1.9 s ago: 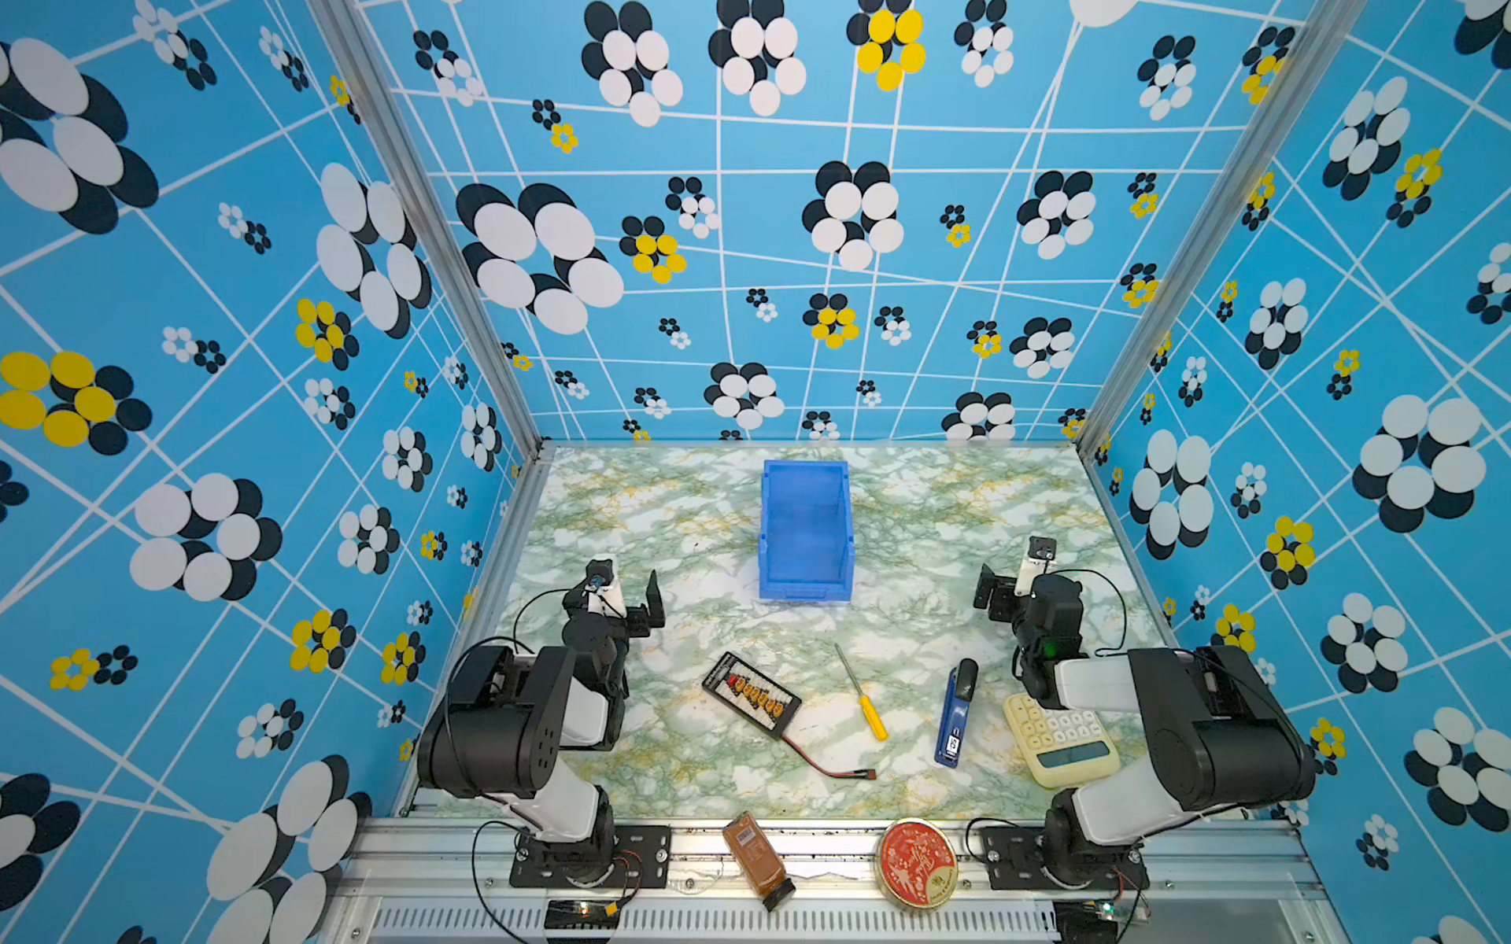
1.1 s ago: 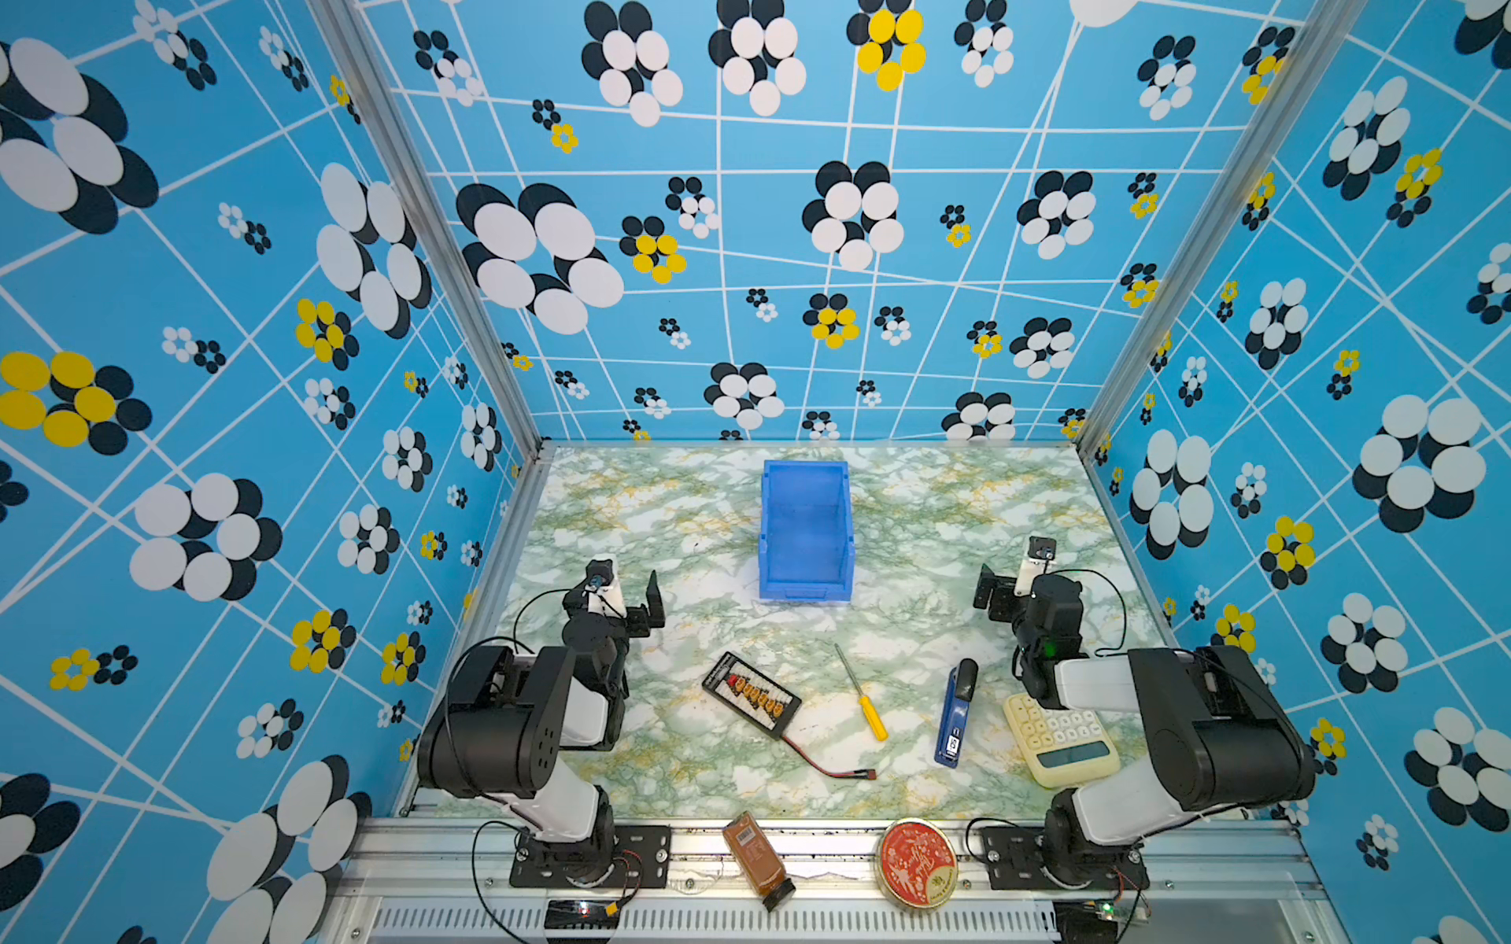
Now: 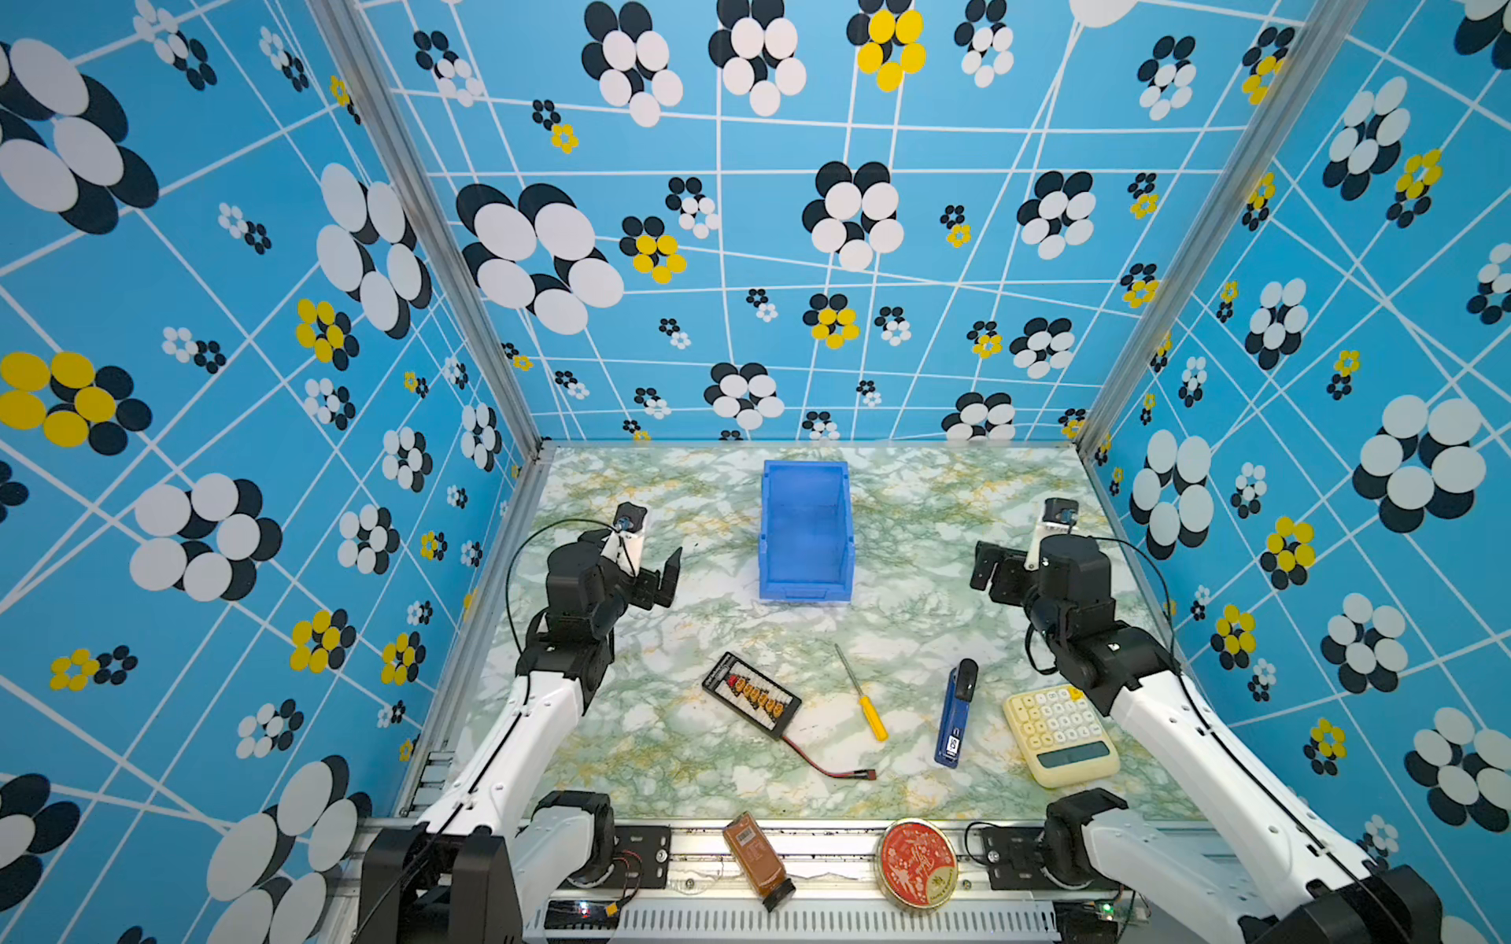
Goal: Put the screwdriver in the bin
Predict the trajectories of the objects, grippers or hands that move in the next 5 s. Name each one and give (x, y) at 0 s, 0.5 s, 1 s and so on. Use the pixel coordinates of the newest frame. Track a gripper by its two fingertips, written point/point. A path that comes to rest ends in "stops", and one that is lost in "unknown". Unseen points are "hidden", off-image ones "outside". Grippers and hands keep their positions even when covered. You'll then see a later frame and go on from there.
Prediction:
yellow-handled screwdriver: (862, 696) (862, 696) (862, 696) (862, 696) hidden hidden (859, 694) (847, 657) (821, 590) (792, 519) (786, 514)
robot's left gripper: (622, 529)/(679, 550) (623, 571)/(678, 600) (655, 602)/(702, 641) (671, 603)/(714, 647) (667, 596)/(712, 639) (669, 593)/(714, 634) (673, 589)/(719, 627) (673, 579)/(719, 616) stops
robot's right gripper: (979, 546)/(1043, 556) (864, 673)/(918, 653) (854, 710)/(890, 694) (856, 724)/(883, 712) (860, 725)/(879, 717) (863, 721)/(871, 718) (869, 727)/(877, 723) (857, 707)/(864, 703) (821, 574)/(828, 572) (800, 541)/(808, 539) (793, 544)/(800, 542)

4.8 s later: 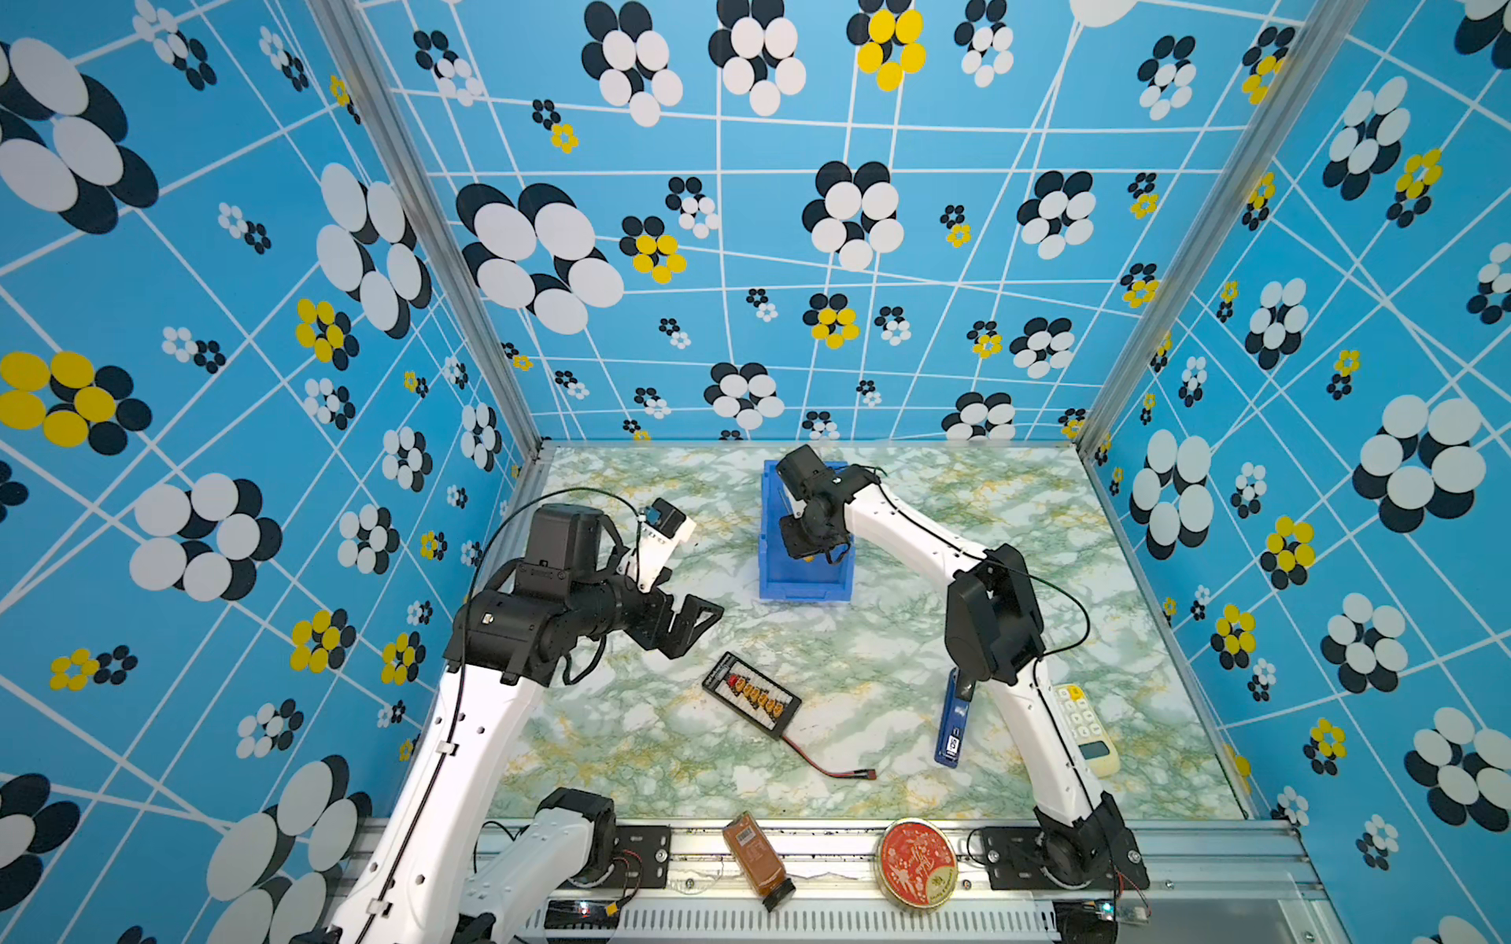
robot's left gripper: (673, 576)/(721, 612) (675, 575)/(722, 609) (676, 571)/(723, 604) (677, 570)/(724, 602) (663, 577)/(712, 603) (654, 594)/(706, 613) (636, 585)/(691, 594) (581, 584)/(639, 580) (594, 577)/(650, 577) (597, 582)/(652, 582) (585, 582)/(641, 577)
robot's right gripper: (797, 546)/(804, 544) (792, 550)/(799, 548) (790, 554)/(803, 550) (792, 534)/(811, 529) (830, 542)/(859, 535) (904, 583)/(940, 576) (953, 587)/(1006, 588) (993, 601)/(1057, 609) (1006, 594)/(1072, 604) (1015, 594)/(1077, 607) (993, 567)/(1051, 575)

